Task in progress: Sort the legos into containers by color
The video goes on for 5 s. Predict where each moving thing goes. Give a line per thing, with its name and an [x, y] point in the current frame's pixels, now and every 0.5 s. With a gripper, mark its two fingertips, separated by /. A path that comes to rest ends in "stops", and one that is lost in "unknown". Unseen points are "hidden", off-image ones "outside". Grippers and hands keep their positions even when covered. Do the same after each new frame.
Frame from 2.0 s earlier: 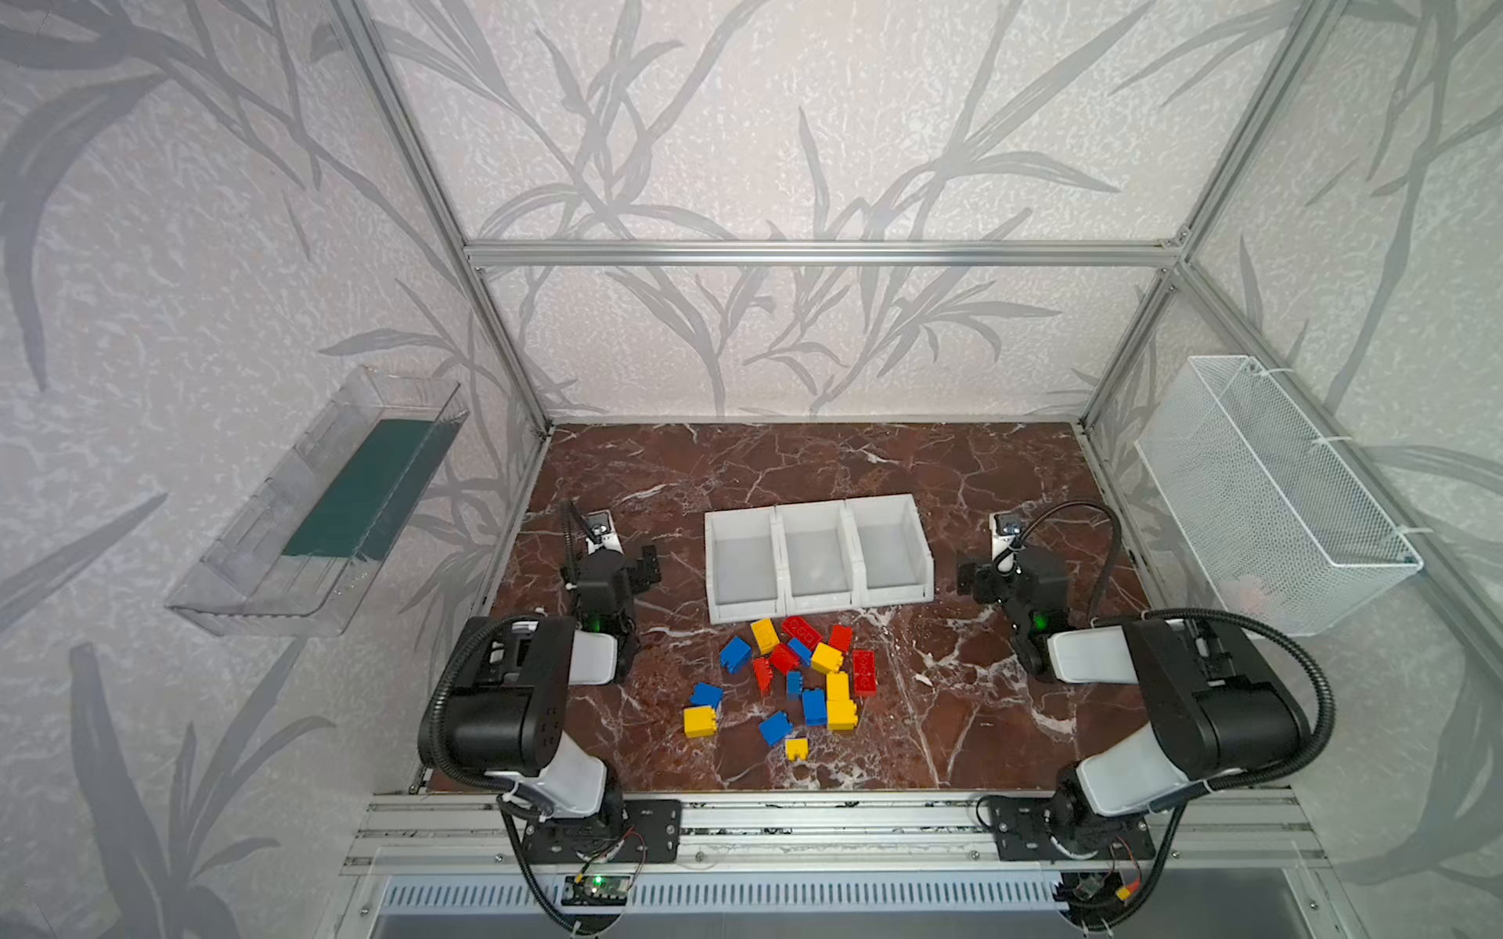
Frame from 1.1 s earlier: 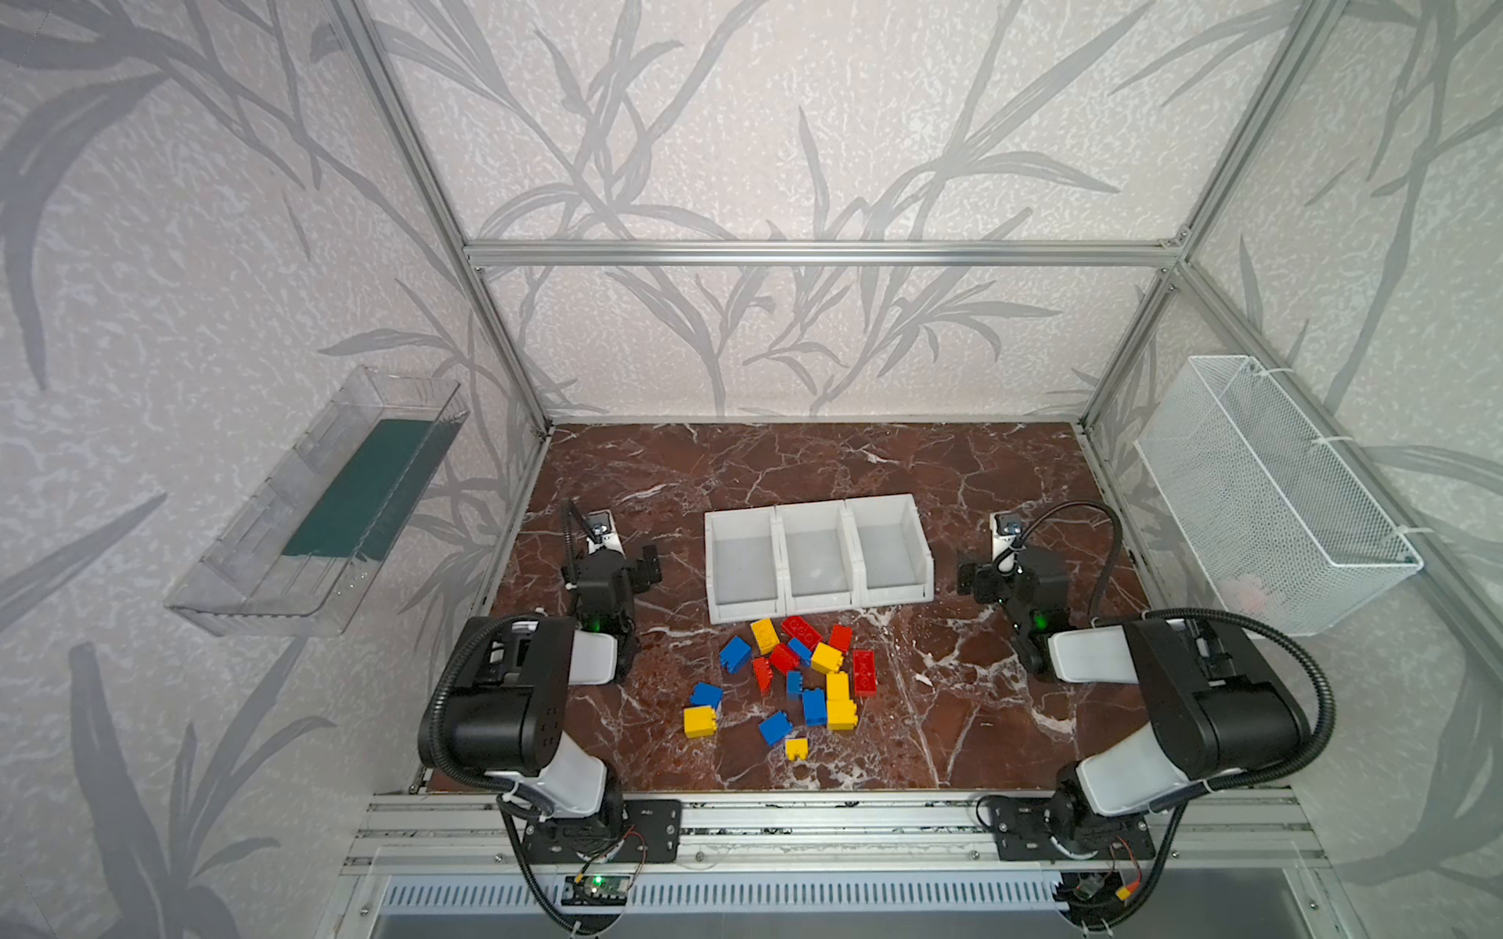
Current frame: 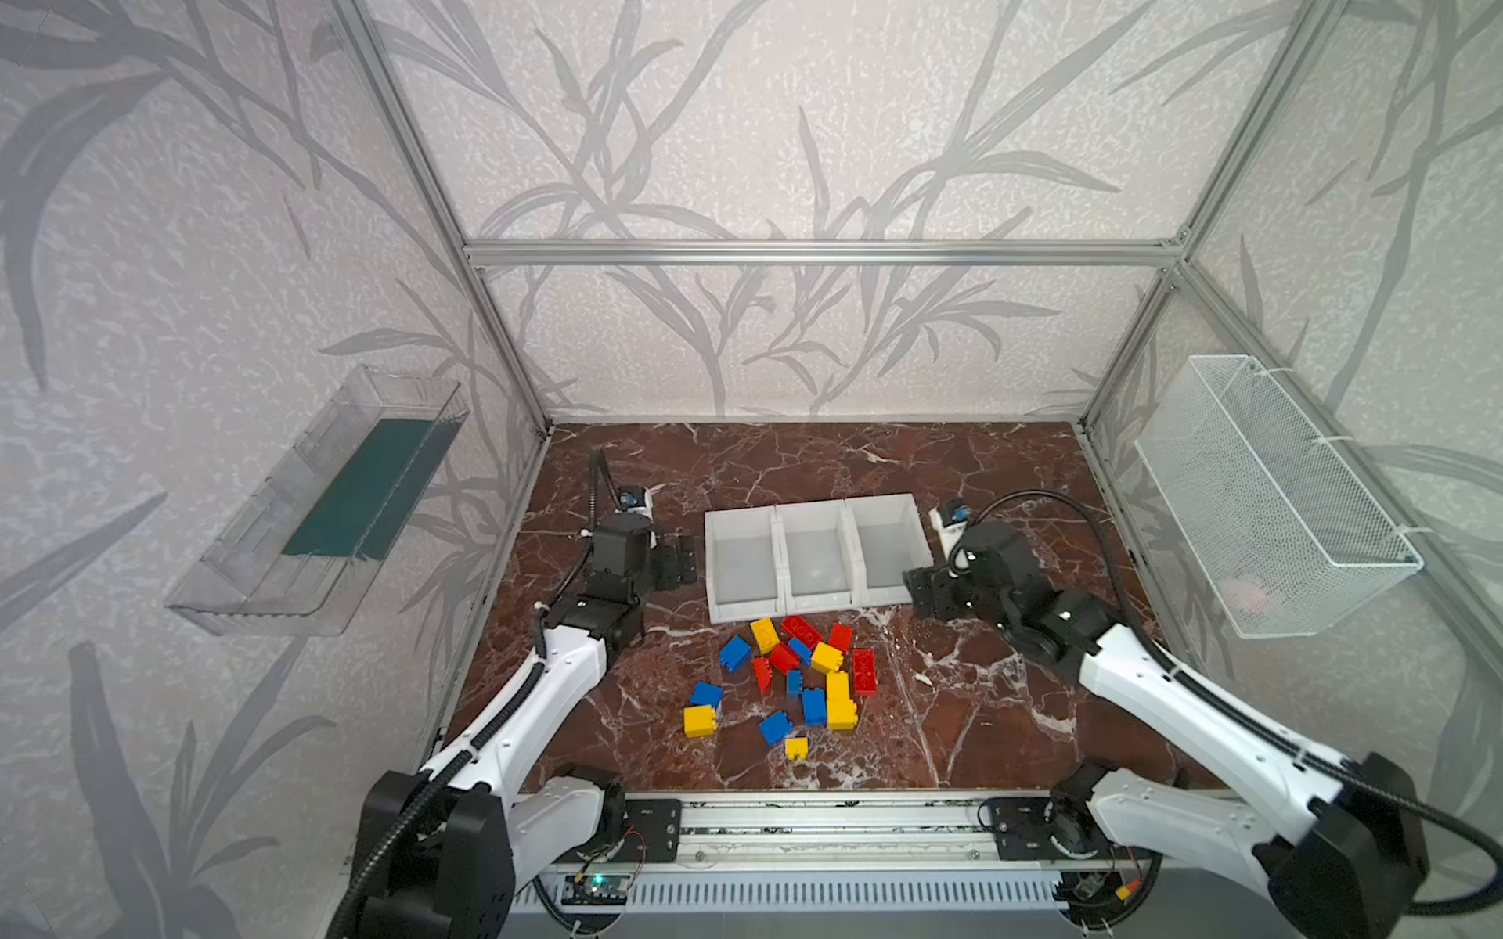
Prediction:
long red lego brick: [862, 671] [862, 671] [863, 672] [864, 673] [843, 656] [808, 626] [773, 596] [753, 585] [745, 585] stops
left gripper: [688, 542]/[690, 580] [690, 559]/[693, 599] [693, 566]/[696, 604] [696, 572]/[699, 610] [698, 577]/[701, 615] [699, 580]/[702, 619] [699, 583]/[704, 623] [711, 596]/[714, 636] [731, 615]/[730, 655] [744, 629]/[740, 669] [747, 641]/[740, 676]
right gripper: [909, 575]/[918, 615] [855, 639]/[874, 674] [851, 646]/[869, 677] [847, 654]/[864, 680] [822, 638]/[840, 662] [784, 605]/[803, 632] [746, 572]/[766, 601] [757, 571]/[777, 604] [800, 591]/[820, 628] [829, 599]/[845, 639] [831, 596]/[850, 639]

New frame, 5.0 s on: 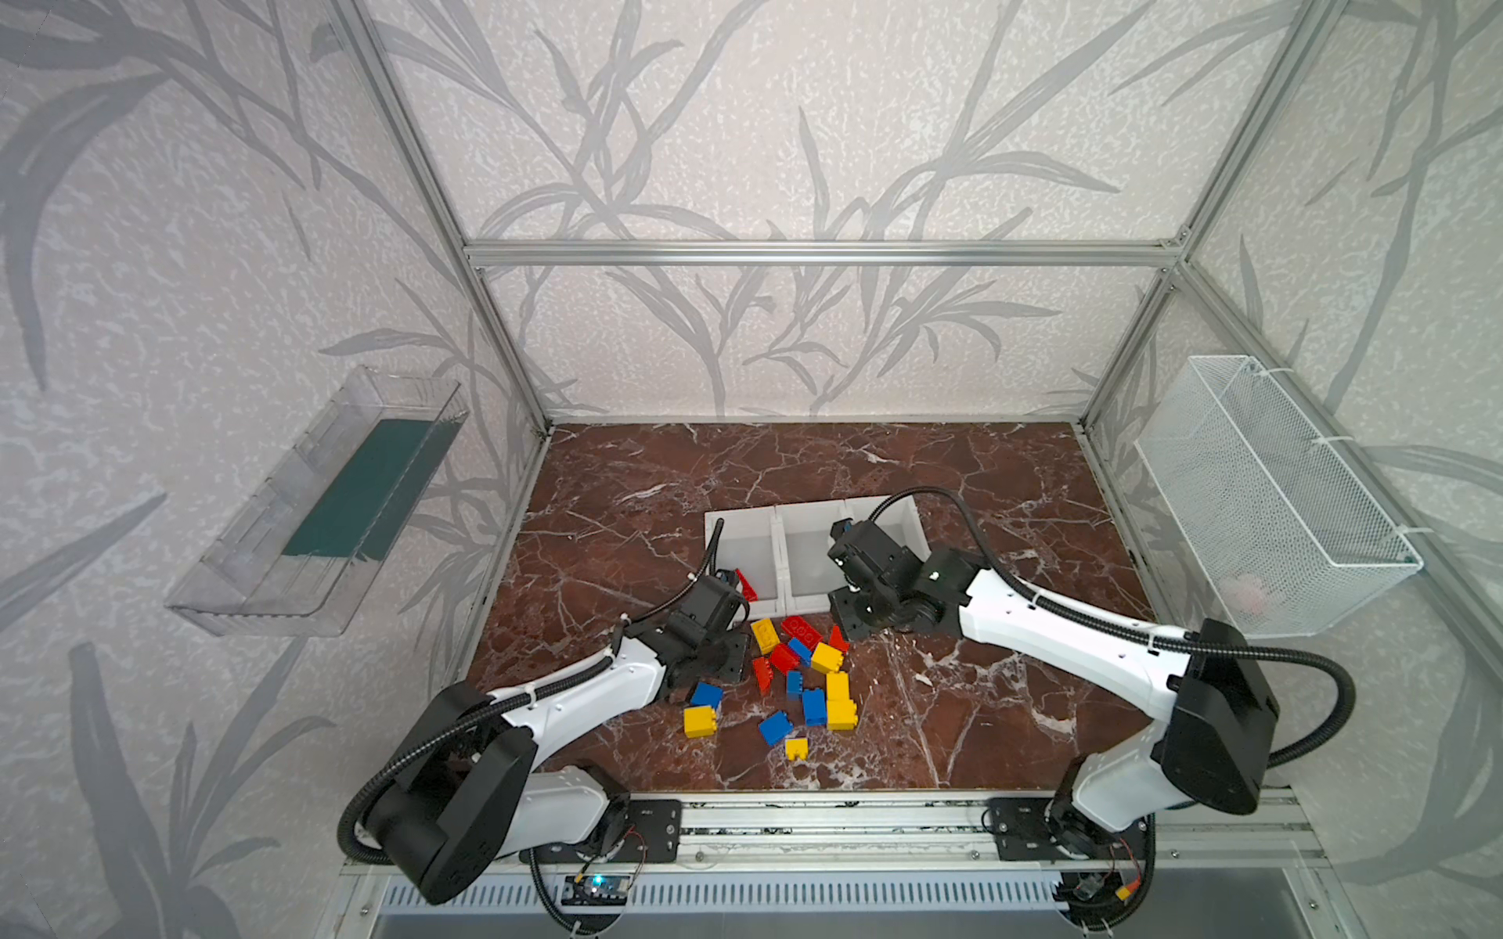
left gripper: [747, 641]/[740, 676] [754, 650]/[744, 676] [782, 607]/[773, 634] [820, 570]/[811, 600] [835, 556]/[823, 594] [821, 558]/[811, 600] [761, 596]/[756, 639] [722, 619]/[720, 664] [713, 629]/[713, 674] stops
right gripper: [831, 596]/[850, 639] [841, 599]/[857, 643] [856, 602]/[871, 647] [874, 607]/[888, 653] [882, 610]/[896, 657] [881, 612]/[895, 659] [864, 653]/[881, 697] [839, 688]/[858, 727] [823, 705]/[842, 741] stops

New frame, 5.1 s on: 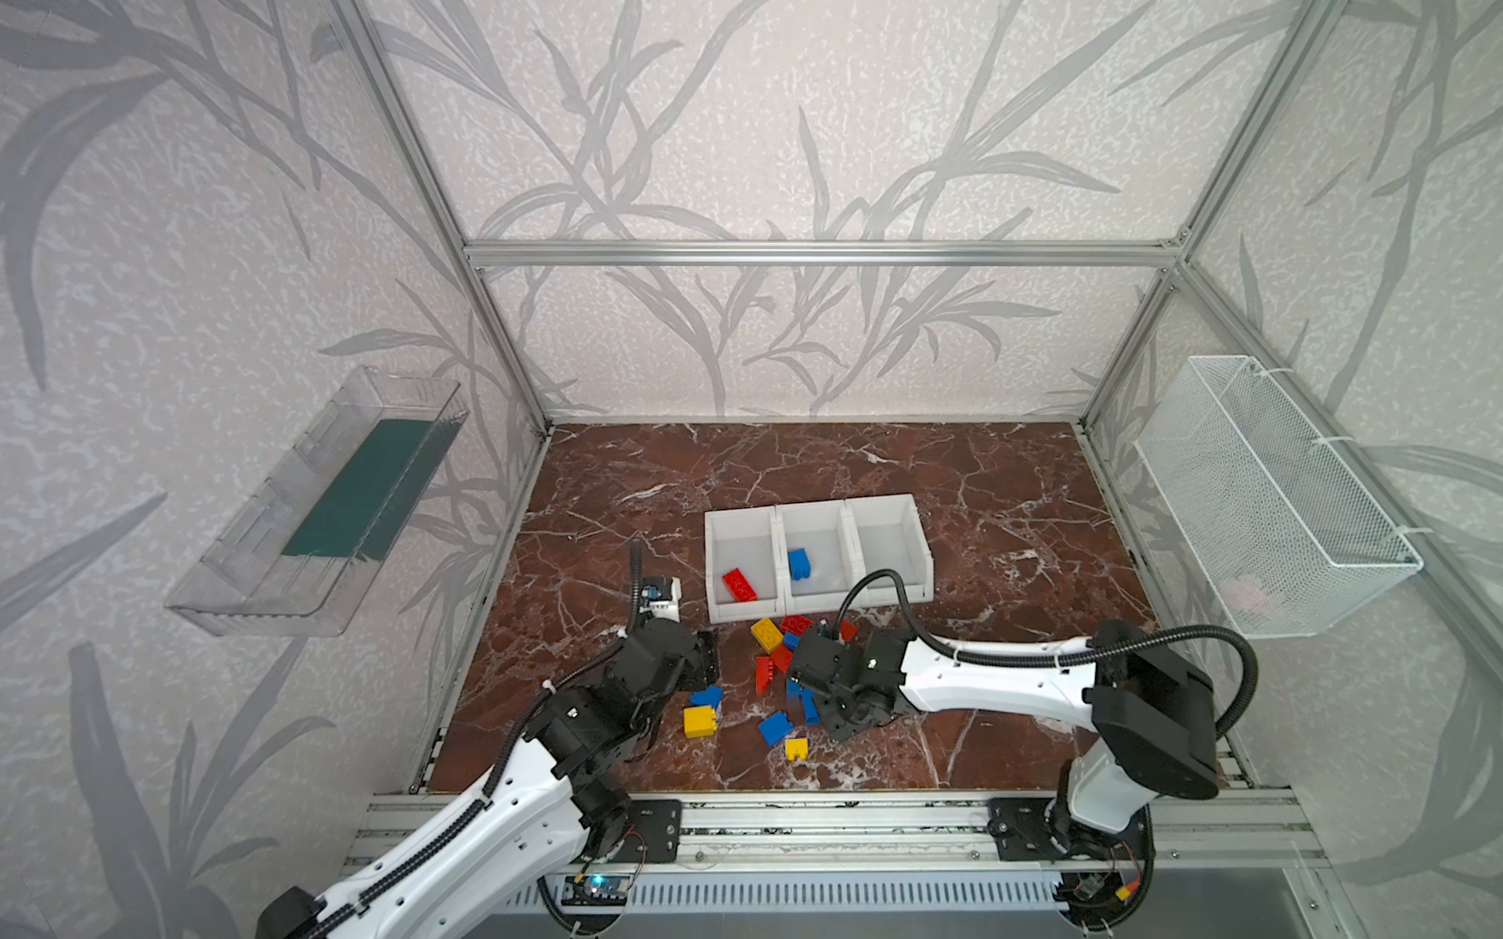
left gripper: [714, 634]/[714, 678] [714, 634]/[714, 678] [714, 634]/[714, 678] [711, 635]/[714, 680] [709, 639]/[713, 686] [708, 659]/[710, 702] [715, 687]/[714, 727] [719, 704]/[714, 742] [733, 695]/[728, 725] [805, 611]/[797, 641] [887, 541]/[876, 570]
right gripper: [822, 707]/[836, 732] [850, 657]/[862, 684] [892, 531]/[899, 559] [879, 529]/[889, 568] [885, 548]/[897, 591] [903, 594]/[915, 637] [910, 604]/[921, 648] [915, 606]/[924, 651] [923, 606]/[932, 653] [934, 607]/[941, 654] [950, 612]/[956, 662]

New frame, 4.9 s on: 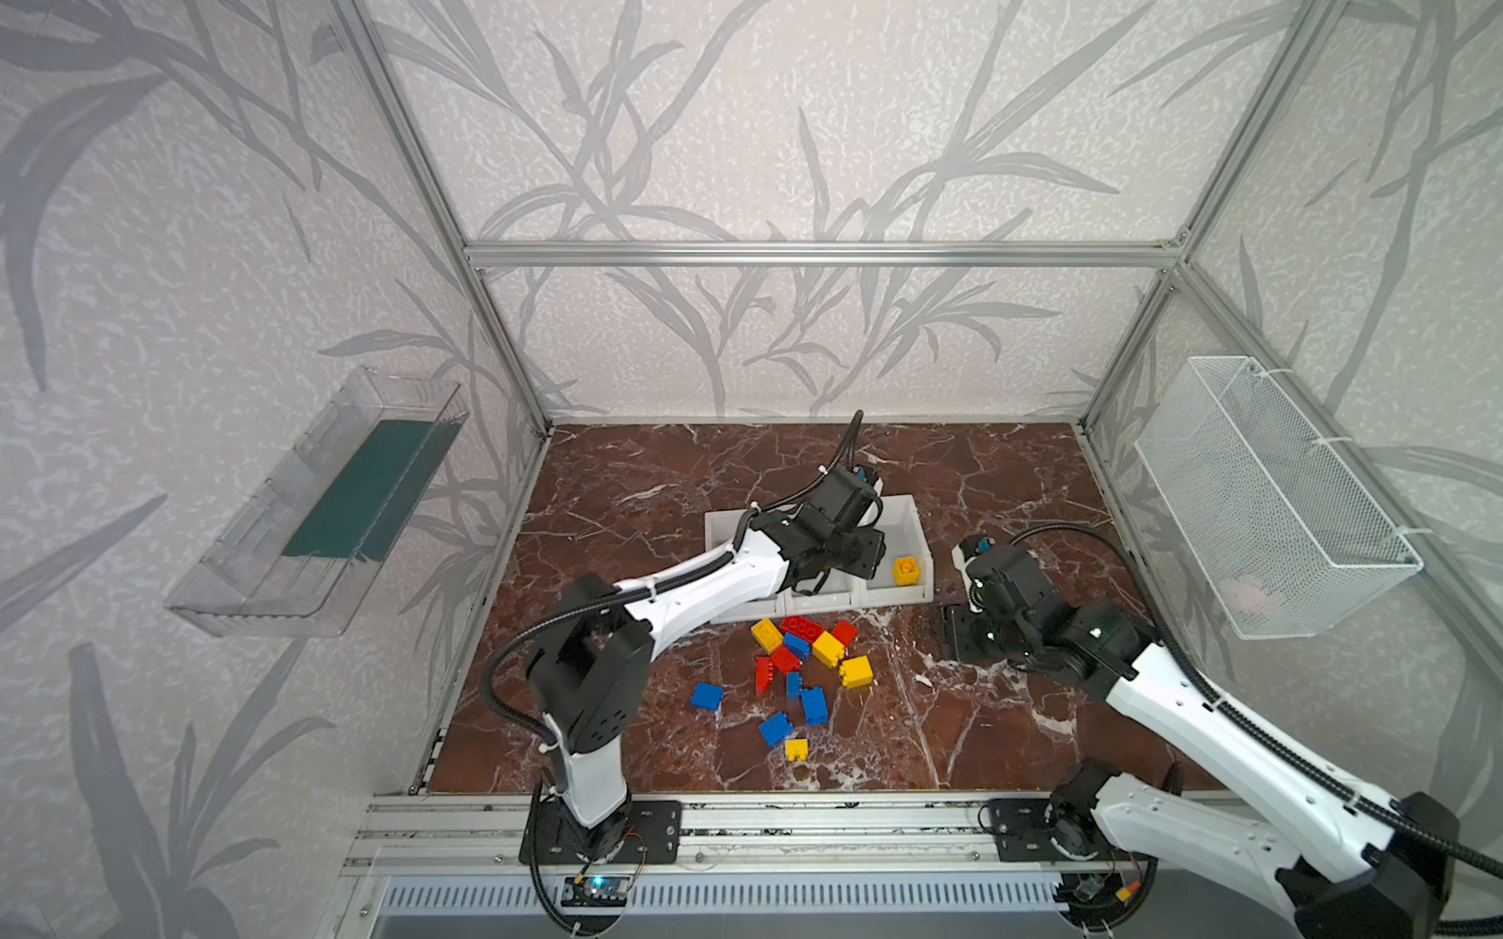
left gripper: [883, 547]/[871, 575] [899, 523]/[888, 554] [895, 514]/[883, 556] [826, 557]/[816, 598] [768, 587]/[764, 631] [721, 617]/[721, 662] [700, 630]/[705, 675] [685, 637]/[694, 681] stops
right gripper: [946, 610]/[954, 660] [958, 617]/[963, 669] [956, 617]/[963, 669] [933, 613]/[942, 661] [898, 614]/[912, 658] [834, 624]/[853, 663] [784, 636]/[808, 668] [749, 651]/[773, 682] [743, 660]/[766, 687] [744, 653]/[763, 674] [728, 575]/[744, 599]

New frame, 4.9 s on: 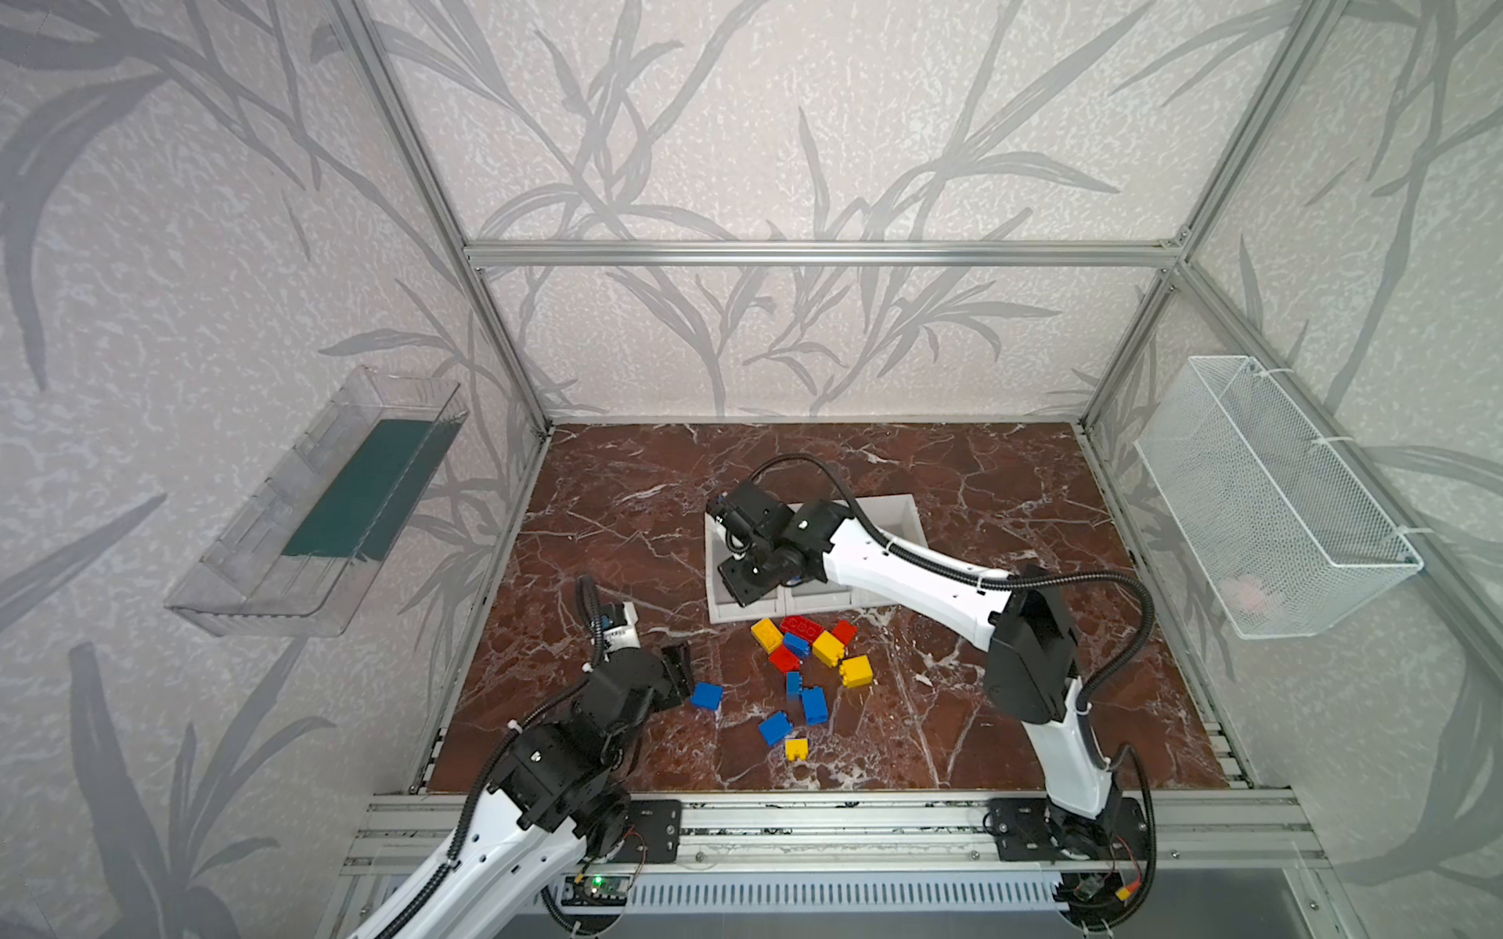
left gripper: [683, 646]/[690, 690] [686, 646]/[693, 693] [690, 647]/[696, 693] [703, 648]/[707, 691] [732, 647]/[732, 689] [770, 655]/[765, 696] [793, 663]/[785, 701] [801, 667]/[792, 699] [811, 648]/[801, 674] [843, 558]/[834, 585] [846, 541]/[837, 573]
right gripper: [728, 577]/[744, 601] [726, 561]/[744, 587] [743, 565]/[764, 597] [780, 586]/[802, 622] [824, 609]/[844, 648] [845, 614]/[860, 655] [852, 615]/[866, 658] [856, 616]/[870, 660] [866, 614]/[880, 659] [891, 612]/[902, 657] [922, 619]/[930, 666]

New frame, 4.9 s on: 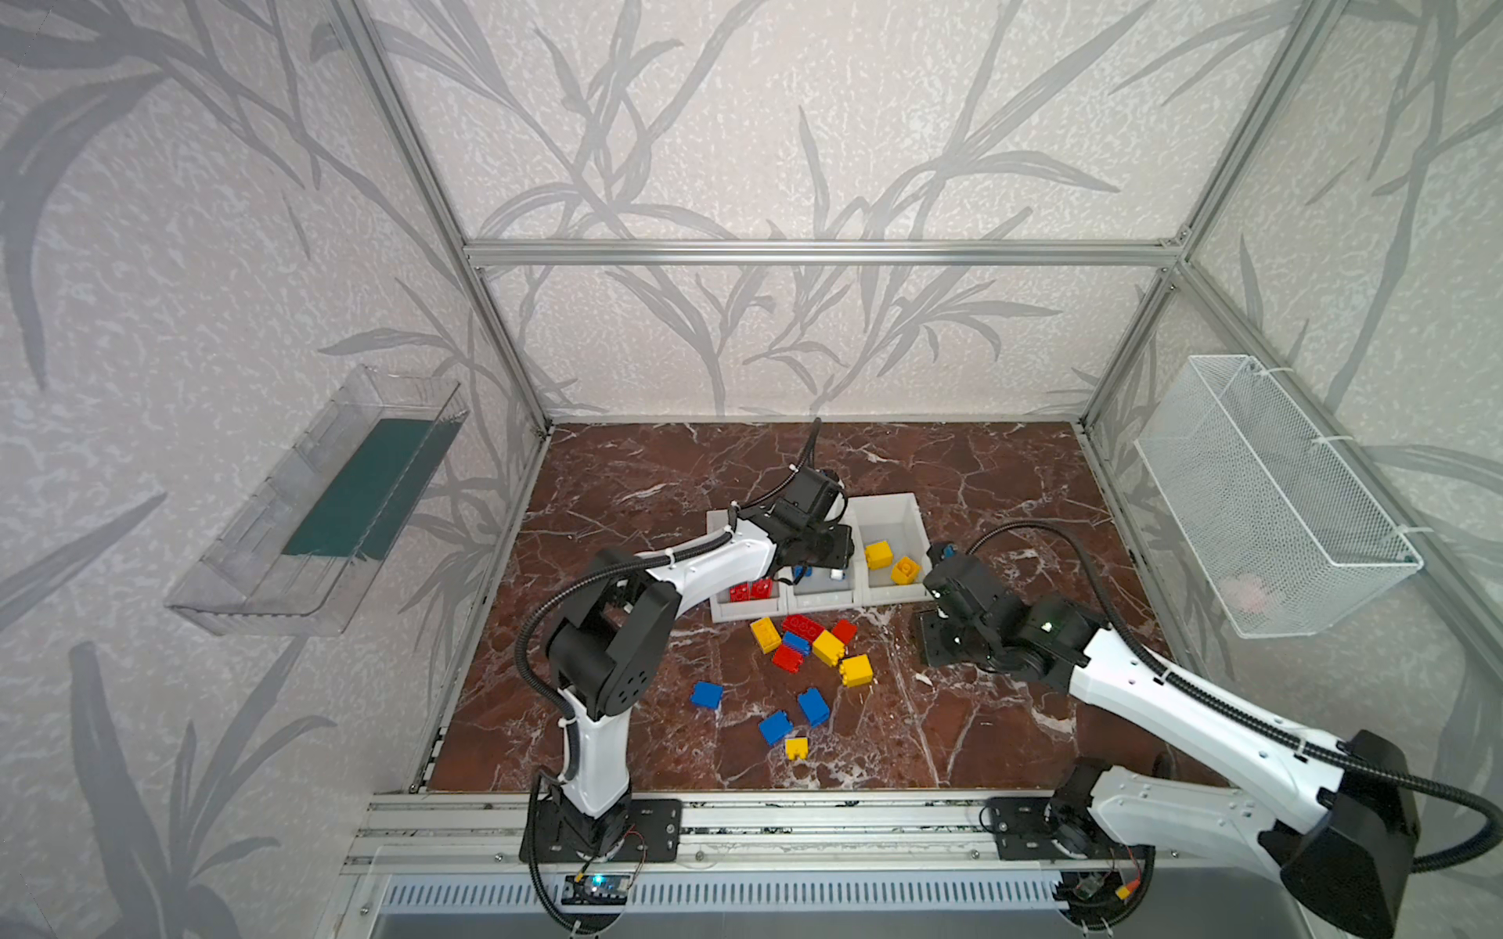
yellow lego brick: [855, 671] [855, 671] [855, 671] [855, 671] hidden [855, 671] hidden hidden hidden [876, 568] [876, 568]
left gripper: [853, 538]/[843, 568] [820, 557]/[811, 593] [775, 586]/[769, 628] [730, 620]/[729, 665] [718, 631]/[720, 677] [714, 634]/[716, 678] [712, 634]/[714, 680] [709, 637]/[712, 682] [706, 640]/[710, 685] [703, 644]/[706, 691] [705, 653]/[706, 698]
right gripper: [923, 617]/[930, 664] [919, 623]/[929, 670] [893, 650]/[909, 694] [847, 694]/[869, 733] [830, 684]/[851, 721] [827, 650]/[845, 688] [831, 663]/[848, 690] [858, 588]/[870, 614] [871, 528]/[881, 554] [862, 516]/[873, 550] [875, 519]/[884, 560]

